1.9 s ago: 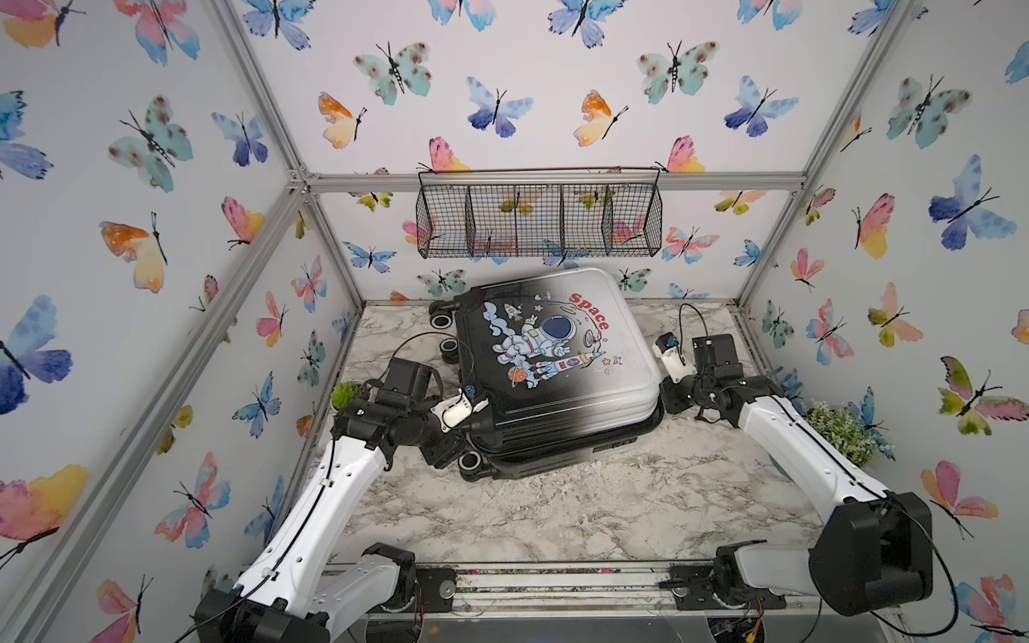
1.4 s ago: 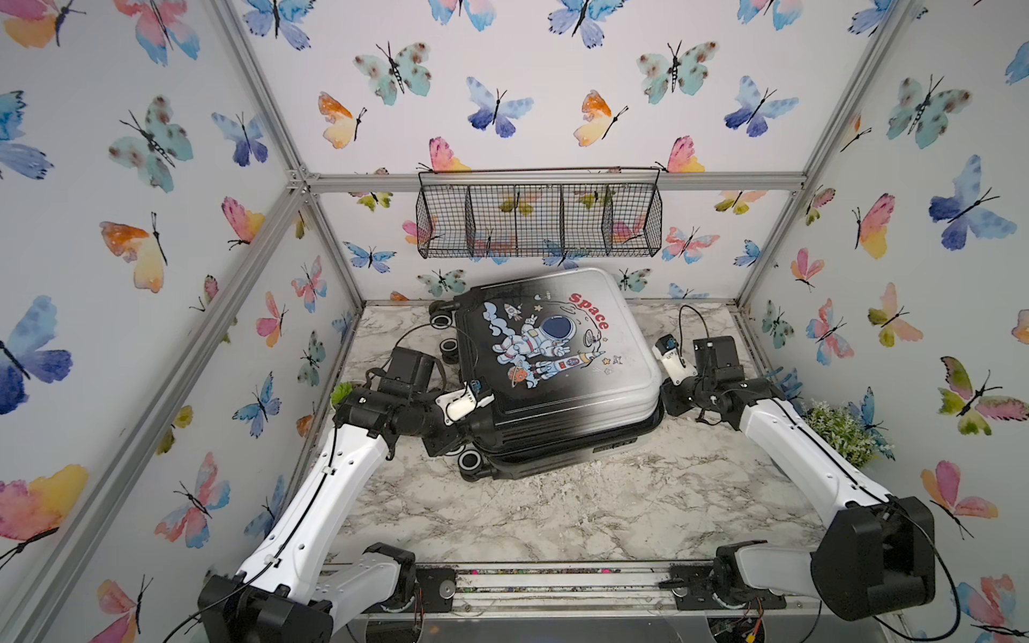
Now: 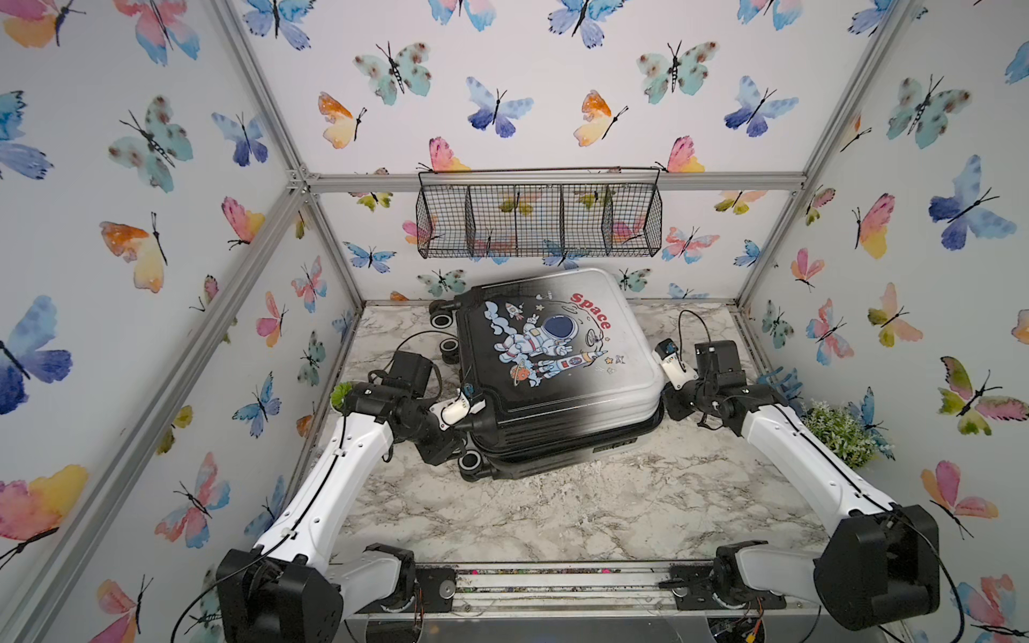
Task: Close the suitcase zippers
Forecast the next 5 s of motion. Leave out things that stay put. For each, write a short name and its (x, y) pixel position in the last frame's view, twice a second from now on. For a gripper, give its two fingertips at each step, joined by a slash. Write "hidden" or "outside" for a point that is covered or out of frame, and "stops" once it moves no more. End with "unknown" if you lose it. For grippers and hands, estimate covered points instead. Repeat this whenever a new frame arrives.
black and white astronaut suitcase: (553, 373) (559, 372) (568, 367) (571, 357) (582, 361) (595, 368) (606, 370) stops
robot's left gripper: (450, 432)/(462, 451) (459, 422)/(470, 440) (462, 399)/(475, 413) (464, 380)/(480, 391) (490, 411)/(507, 420) (519, 441)/(539, 447) (523, 438)/(554, 451) (457, 351)/(501, 371) (444, 332)/(477, 356) (476, 334)/(496, 352) (481, 339)/(492, 350)
robot's right gripper: (666, 389)/(667, 388) (670, 398)/(671, 398) (674, 405)/(674, 404) (636, 408)/(637, 407) (555, 444)/(555, 443) (545, 460)/(545, 459) (597, 464)/(597, 463) (617, 475)/(618, 475) stops

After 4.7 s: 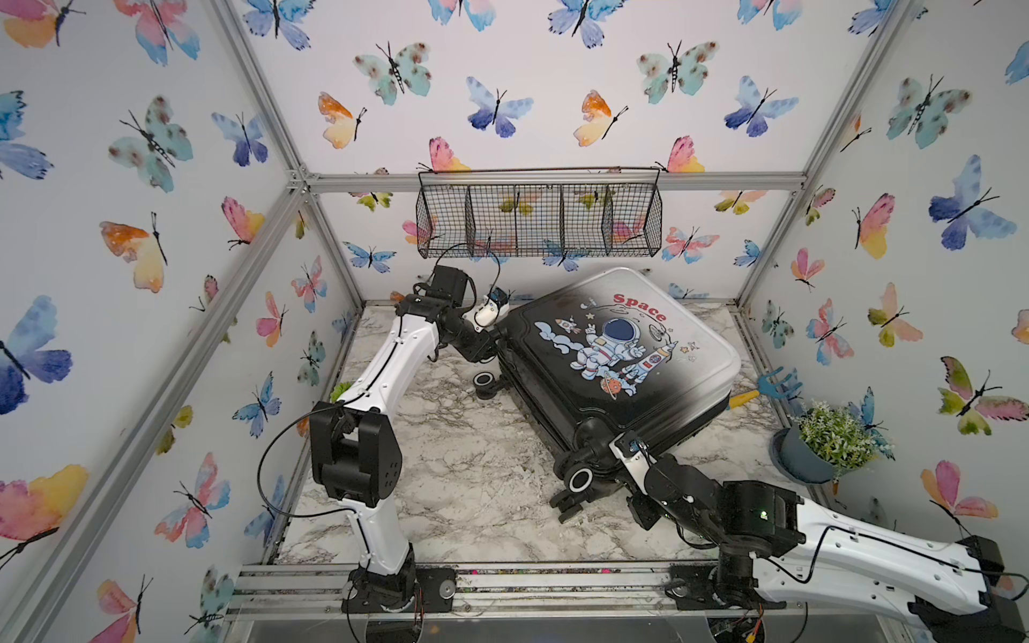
black and white astronaut suitcase: (614, 373) (602, 372) (568, 373) (519, 376) (538, 377) (538, 375) (537, 357) (576, 369) (606, 376) stops
robot's left gripper: (481, 339)/(493, 350) (475, 336)/(488, 346) (431, 351)/(449, 358) (389, 343)/(413, 339) (421, 343)/(443, 336) (419, 338)/(443, 331) (431, 394)/(454, 386) (477, 405)/(499, 397) (516, 386)/(539, 380) (513, 389)/(536, 384) (511, 402)/(531, 395)
robot's right gripper: (617, 475)/(618, 474) (606, 477)/(606, 477) (580, 483)/(580, 482) (588, 442)/(589, 442) (578, 448)/(579, 447) (573, 427)/(573, 426) (614, 390)/(614, 390) (609, 421)/(609, 421) (584, 420)/(585, 419) (565, 410)/(566, 409) (582, 410)/(582, 410)

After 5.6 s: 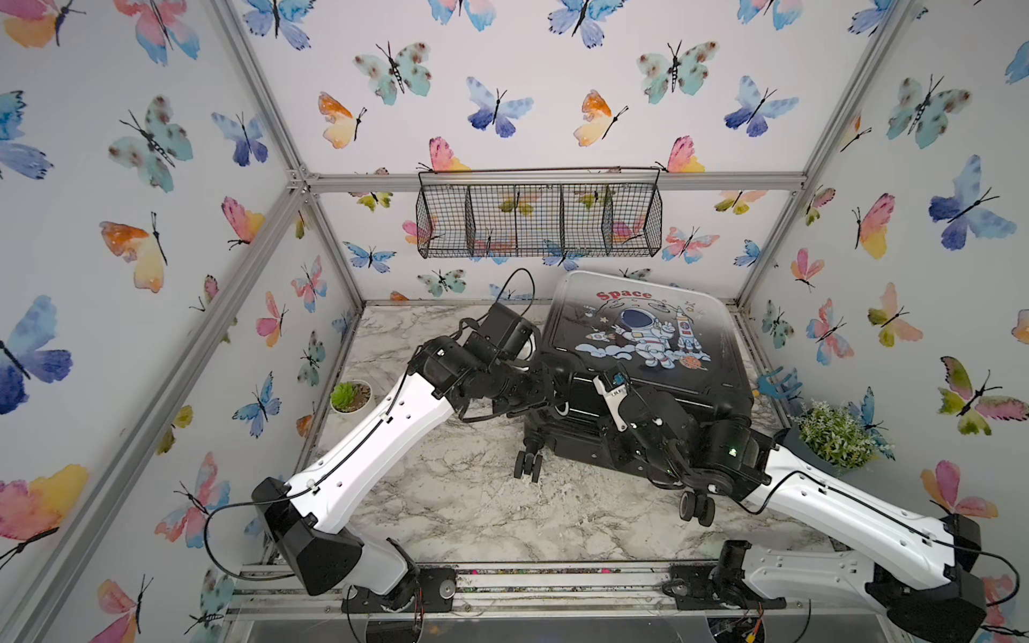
black and white astronaut suitcase: (638, 379) (640, 389) (646, 395) (648, 399) (649, 398) (651, 396) (657, 395) (662, 394) stops
robot's left gripper: (543, 405)/(564, 400) (530, 369)/(549, 361) (537, 390)/(558, 385) (528, 409)/(549, 411) (467, 397)/(510, 409) (475, 406)/(502, 425) (523, 418)/(533, 440) (545, 426)/(548, 438) (549, 428)/(551, 434) (544, 423)/(544, 425) (530, 417)/(531, 420)
robot's right gripper: (597, 422)/(598, 422) (611, 405)/(612, 405) (600, 417)/(601, 417) (592, 435)/(592, 434) (591, 434)/(592, 434) (598, 442)/(599, 441) (607, 446)/(608, 445) (615, 442)/(616, 442) (619, 439)/(620, 438) stops

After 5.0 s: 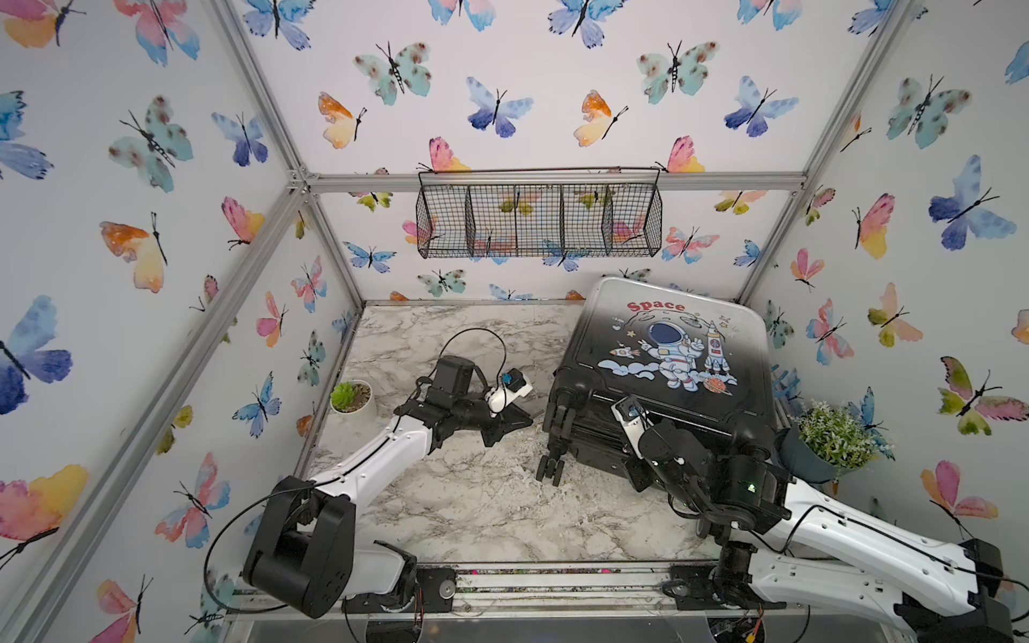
black and white astronaut suitcase: (667, 392) (667, 392) (669, 392) (672, 392) (677, 392) (681, 389) (682, 389) (682, 389) (676, 394) (652, 387) (634, 378)
robot's left gripper: (530, 417)/(531, 420) (531, 417)/(532, 420) (538, 404)/(548, 430) (547, 409)/(550, 428) (562, 424)/(562, 435) (571, 435)/(571, 442) (566, 431)/(566, 433) (559, 423)/(560, 425) (562, 431)/(563, 433) (553, 439)/(554, 440) (560, 431)/(562, 432)
robot's right gripper: (622, 436)/(623, 436) (623, 436)/(624, 435) (627, 435)/(627, 435) (632, 437)/(633, 436) (639, 440)/(639, 439) (645, 438)/(646, 437) (649, 436)/(650, 436) (647, 437)/(648, 436) (641, 442)/(642, 442) (616, 418)/(616, 417) (590, 407)/(590, 407)

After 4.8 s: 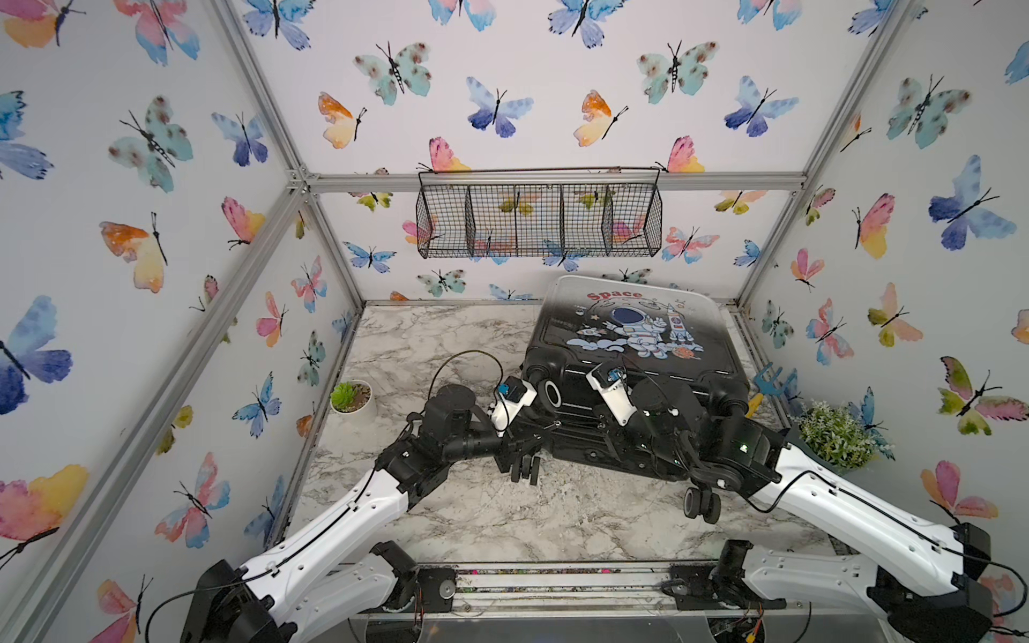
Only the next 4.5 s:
black and white astronaut suitcase: (633, 381) (643, 371) (648, 369) (646, 377) (641, 385) (640, 387) (640, 389) (636, 387) (603, 385) (577, 384)
robot's left gripper: (549, 432)/(550, 434) (576, 416)/(577, 417) (576, 413)/(578, 415) (553, 430)/(564, 439) (515, 437)/(545, 458) (430, 351)/(474, 357) (380, 370)/(424, 364) (380, 377)/(422, 371) (388, 384)/(430, 380) (388, 381)/(430, 378)
robot's right gripper: (597, 408)/(597, 407) (593, 398)/(593, 398) (586, 389)/(586, 389) (581, 411)/(582, 411) (565, 445)/(576, 434) (594, 351)/(630, 330) (764, 326)/(807, 345) (741, 345)/(778, 357) (683, 348)/(716, 351) (688, 375)/(725, 381)

